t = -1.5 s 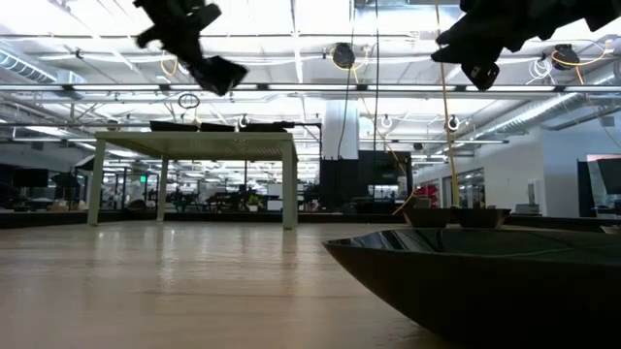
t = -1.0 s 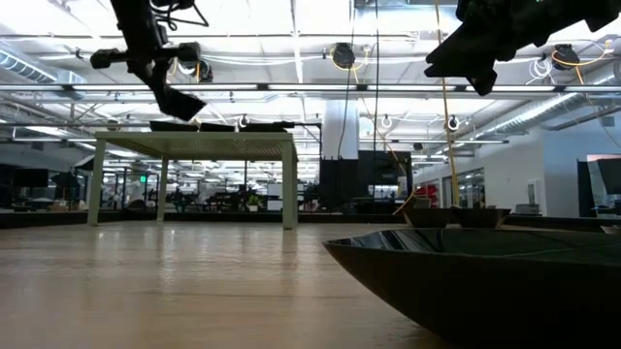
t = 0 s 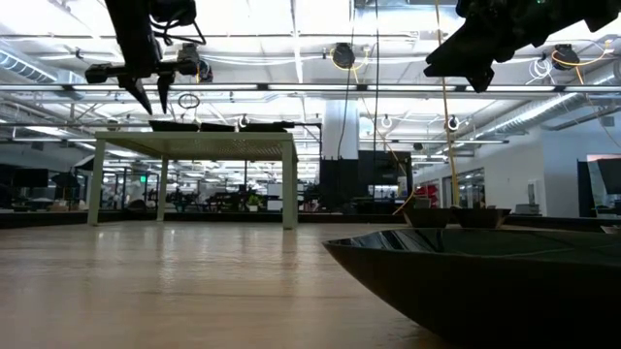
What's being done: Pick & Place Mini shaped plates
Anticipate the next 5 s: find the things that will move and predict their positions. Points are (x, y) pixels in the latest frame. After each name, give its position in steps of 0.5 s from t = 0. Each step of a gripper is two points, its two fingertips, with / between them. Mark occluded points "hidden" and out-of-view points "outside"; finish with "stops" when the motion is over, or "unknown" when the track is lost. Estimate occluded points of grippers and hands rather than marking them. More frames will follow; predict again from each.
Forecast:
black faceted mini bowl: (427, 218) (427, 218) (427, 218) (427, 218) (428, 218) (424, 217) (385, 208) (322, 190) (308, 212) (302, 223) (301, 223)
black faceted mini bowl: (481, 218) (481, 218) (481, 218) (481, 218) (487, 218) (493, 218) stops
robot's left gripper: (154, 114)/(165, 113) (219, 71)/(229, 61) (240, 39)/(246, 27) (240, 33)/(246, 22) (237, 32)/(243, 22) (238, 31)/(244, 21) (248, 23)/(254, 10) (274, 25)/(279, 10) (279, 6)/outside (253, 54)/(255, 38) (249, 105)/(235, 99)
robot's right gripper: (425, 60)/(424, 69) (417, 82)/(419, 90) (395, 126)/(401, 132) (410, 189)/(417, 187) (423, 217)/(426, 211) (422, 215)/(422, 215) (386, 199)/(386, 199) (341, 193)/(341, 193) (331, 208)/(327, 206) (340, 181)/(331, 176) (366, 102)/(364, 104)

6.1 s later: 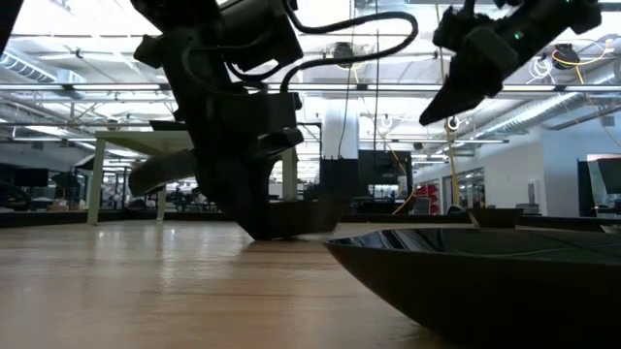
black faceted mini bowl: (296, 218) (293, 144) (261, 57) (197, 64) (183, 104) (179, 117) (175, 120) (173, 124) stops
robot's left gripper: (268, 232)/(263, 236) (284, 171)/(284, 172) (273, 57)/(274, 57) (200, 70)/(200, 70) (185, 115)/(185, 115) (177, 126)/(177, 126) (168, 128)/(168, 128) (169, 126)/(169, 128) (166, 107)/(168, 109) (204, 61)/(208, 60) (219, 33)/(224, 29)
robot's right gripper: (420, 117)/(421, 120) (412, 116)/(413, 121) (390, 81)/(395, 88) (390, 88)/(398, 95) (396, 95)/(404, 101) (395, 97)/(403, 103) (395, 98)/(403, 103) (395, 98)/(403, 104) (408, 115)/(416, 118) (444, 162)/(455, 164) (437, 190)/(454, 191)

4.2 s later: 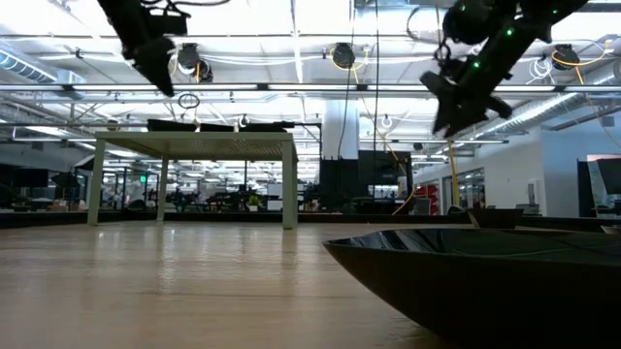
black faceted mini bowl: (496, 218) (496, 218) (496, 218) (498, 218) (503, 218) (494, 214) (438, 195) (392, 199) (375, 212) (365, 219) (365, 219)
robot's left gripper: (170, 97)/(172, 99) (217, 37)/(221, 34) (219, 33)/(224, 29) (219, 33)/(224, 29) (219, 33)/(224, 29) (219, 34)/(224, 29) (220, 36)/(226, 30) (251, 59)/(257, 51) (286, 44)/(290, 34) (305, 100)/(303, 97) (321, 162)/(316, 167)
robot's right gripper: (430, 130)/(440, 133) (446, 180)/(457, 181) (445, 193)/(465, 193) (464, 208)/(485, 207) (472, 211)/(481, 210) (477, 215)/(477, 215) (424, 185)/(424, 185) (390, 193)/(390, 193) (380, 195)/(376, 193) (388, 118)/(385, 121) (422, 79)/(422, 87)

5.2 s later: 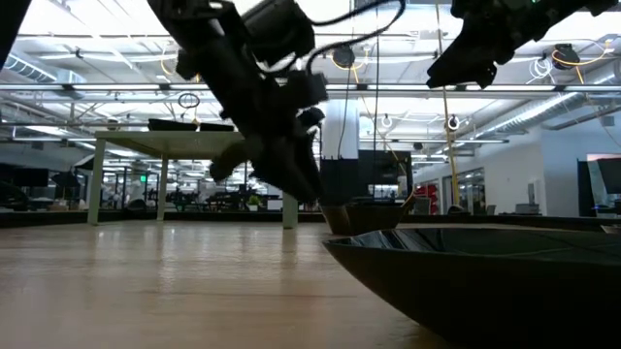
black faceted mini bowl: (365, 219) (367, 219) (368, 219) (364, 217) (357, 176) (315, 80) (220, 69) (174, 102) (171, 115) (173, 122) (172, 124)
robot's left gripper: (322, 190)/(314, 197) (327, 203)/(318, 214) (343, 197)/(333, 209) (341, 212)/(331, 224) (336, 203)/(336, 204) (329, 78)/(329, 78) (224, 53)/(224, 53) (172, 107)/(172, 107) (175, 117)/(176, 117) (174, 115)/(178, 116) (177, 96)/(185, 97)

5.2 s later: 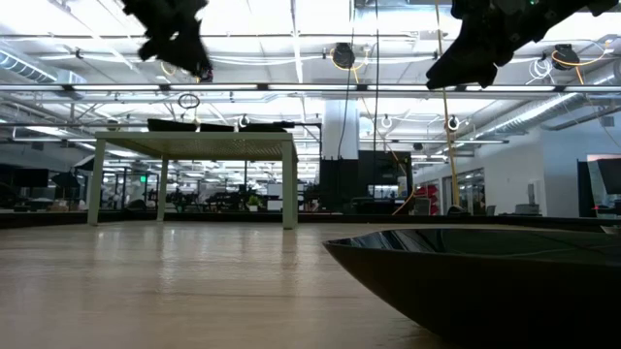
black leaf-shaped mini plate: (616, 232) (616, 232) (616, 232) (603, 229) (539, 216) (435, 204) (332, 206) (327, 221) stops
robot's left gripper: (198, 80)/(208, 75) (257, 18)/outside (271, 31)/(276, 10) (267, 31)/(269, 10) (264, 21)/outside (270, 3)/outside (272, 1)/outside (271, 3)/outside (259, 2)/outside outside outside
robot's right gripper: (426, 75)/(427, 84) (479, 102)/(478, 116) outside/(611, 182) outside outside (407, 191)/(407, 191) (341, 200)/(341, 200) (341, 191)/(349, 201) (445, 126)/(441, 145) (483, 132)/(464, 189) (539, 229)/(505, 286)

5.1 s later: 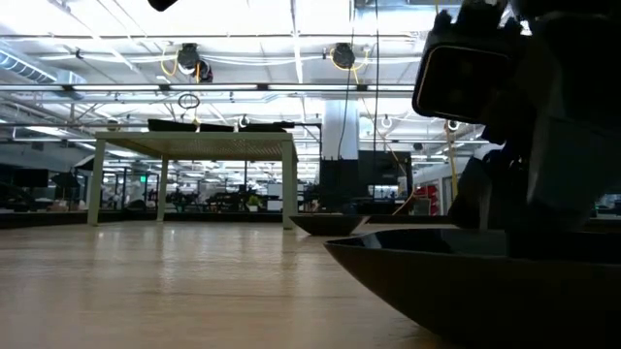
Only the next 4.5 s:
black leaf-shaped mini plate: (500, 287) hidden (353, 168) (353, 172) (375, 208) (392, 219) (397, 223) stops
robot's left gripper: outside outside outside (235, 5)/outside (255, 19)/outside (259, 34)/(265, 15) (270, 61)/(273, 50) (311, 158)/(309, 165) (315, 218)/(313, 228) (316, 216)/(314, 225)
robot's right gripper: (547, 242)/(508, 291) (542, 278)/(539, 280) (372, 158)/(372, 158) (371, 166)/(371, 166) (391, 196)/(391, 196) (406, 213)/(407, 214) (399, 184)/(408, 189) (404, 115)/(409, 124) stops

